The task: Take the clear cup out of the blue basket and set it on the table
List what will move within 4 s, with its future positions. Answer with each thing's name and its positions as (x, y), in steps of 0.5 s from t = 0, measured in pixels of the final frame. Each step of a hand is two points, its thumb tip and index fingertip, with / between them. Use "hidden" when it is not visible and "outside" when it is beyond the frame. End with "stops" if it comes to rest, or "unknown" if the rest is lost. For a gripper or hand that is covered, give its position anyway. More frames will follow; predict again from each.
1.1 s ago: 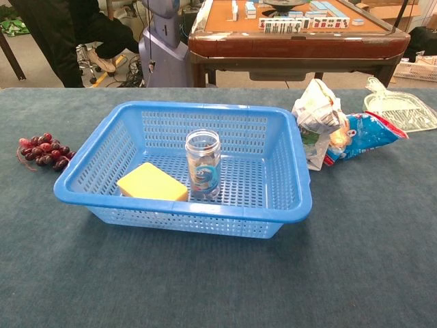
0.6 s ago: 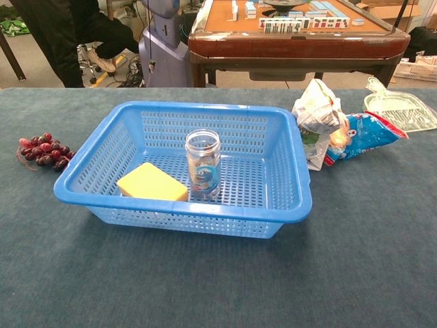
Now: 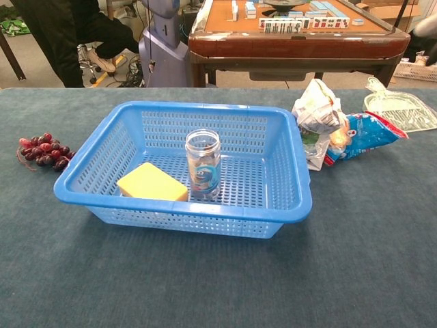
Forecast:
clear plastic cup with blue label: (203, 165) (203, 165) (203, 164) (204, 159) (222, 119) (279, 62) (370, 83) (403, 150) (400, 178)
five-fingered robot hand: (436, 102)/(411, 34) (310, 134)/(248, 64) (225, 161)/(173, 106) (190, 164)/(165, 136) (196, 120)/(198, 118) (253, 56)/(256, 55) (347, 71)/(349, 70) (380, 141)/(380, 137) (393, 170)/(371, 131)

